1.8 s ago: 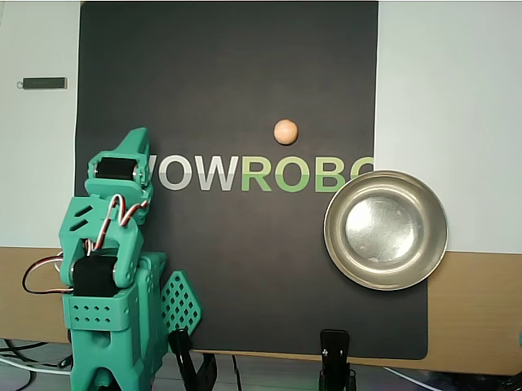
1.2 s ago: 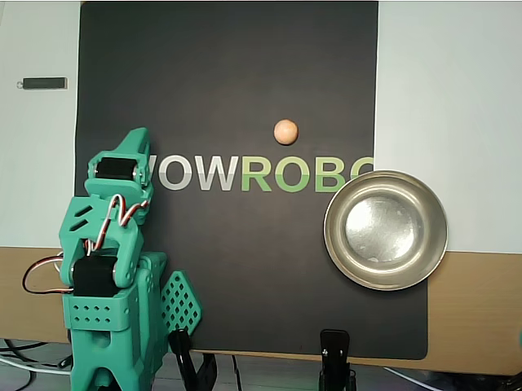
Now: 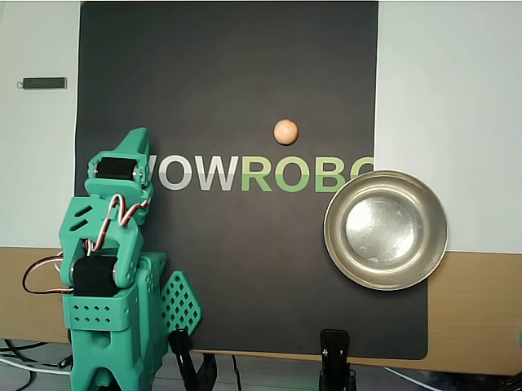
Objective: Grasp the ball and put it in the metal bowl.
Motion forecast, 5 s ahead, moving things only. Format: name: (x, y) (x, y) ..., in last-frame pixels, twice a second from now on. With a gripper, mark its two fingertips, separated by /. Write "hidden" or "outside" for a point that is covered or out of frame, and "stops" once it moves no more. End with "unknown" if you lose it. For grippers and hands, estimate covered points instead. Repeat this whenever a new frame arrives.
green gripper: (144, 132)/(140, 129) (144, 132)/(140, 129) (144, 132)/(140, 129) (143, 132)/(139, 129) (143, 133)/(139, 129) (143, 133)/(139, 129) (144, 133)/(141, 129) (141, 114)/(139, 109) (136, 104)/(135, 99) (141, 102)/(141, 97) (150, 100)/(150, 95)

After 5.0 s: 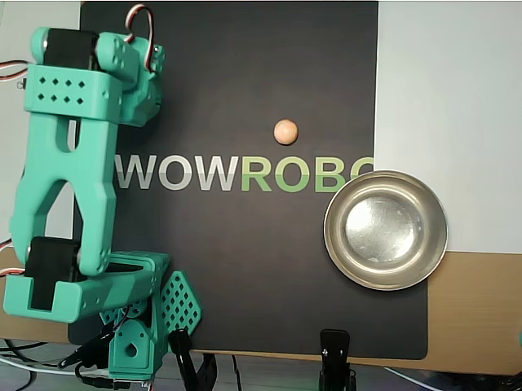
green gripper: (150, 100)/(150, 95) (153, 101)/(153, 96) (156, 101)/(156, 96) (164, 102)/(165, 98) (173, 104)/(174, 99) (193, 110)/(194, 106) (213, 116)/(214, 112) (247, 120)/(250, 116) (259, 126)/(262, 122) (270, 132)/(273, 128) (278, 136)/(281, 131)

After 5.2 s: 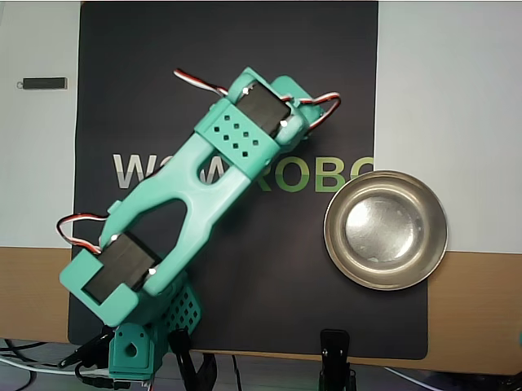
green gripper: (281, 137)/(284, 133) (281, 137)/(285, 133) (282, 137)/(286, 133) (280, 135)/(285, 130) (278, 132)/(283, 126) (276, 131)/(283, 123) (276, 133)/(287, 121) (277, 134)/(290, 119) stops

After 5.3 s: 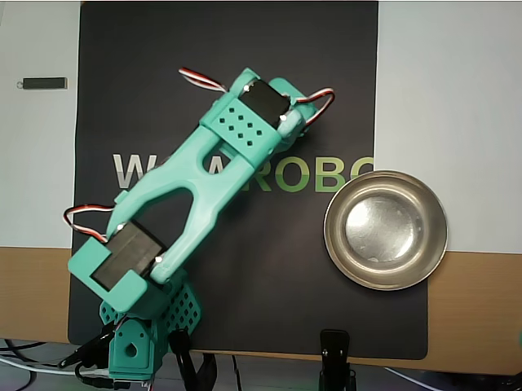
green gripper: (277, 139)/(294, 120) (277, 140)/(294, 120) (277, 141)/(294, 122) (277, 141)/(294, 123) (277, 140)/(294, 122) (277, 140)/(294, 122) (268, 130)/(284, 112) (244, 122)/(258, 102) (266, 136)/(282, 117) (289, 149)/(307, 132) (313, 170)/(333, 156)

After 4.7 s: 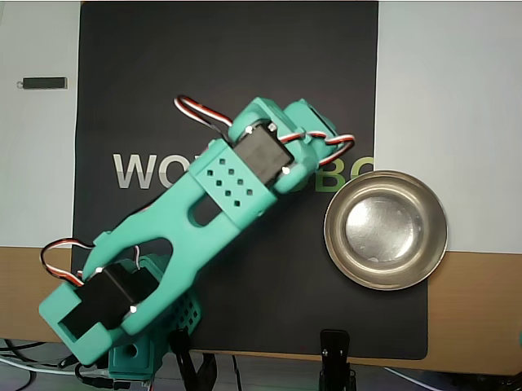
green gripper: (298, 155)/(316, 138) (321, 179)/(342, 166) (339, 199)/(361, 187) (361, 216)/(384, 207) (365, 222)/(388, 213) (367, 224)/(390, 215) (367, 225)/(391, 216) (367, 225)/(391, 216) (368, 225)/(391, 216) (369, 224)/(393, 215) (372, 223)/(395, 215)

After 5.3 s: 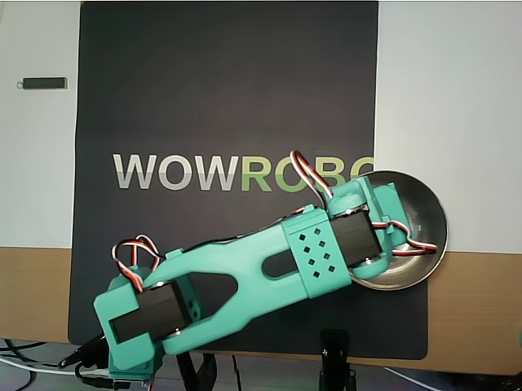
orange ball: hidden hidden hidden hidden hidden (399, 239) hidden (374, 248) stops
green gripper: (374, 222)/(396, 214) (373, 223)/(396, 215) (373, 223)/(396, 215) (372, 222)/(395, 213) (372, 222)/(396, 212) (372, 222)/(399, 211) (370, 219)/(399, 207) (353, 202)/(381, 188) (310, 169)/(335, 150) (254, 137)/(274, 111) (201, 122)/(215, 94)

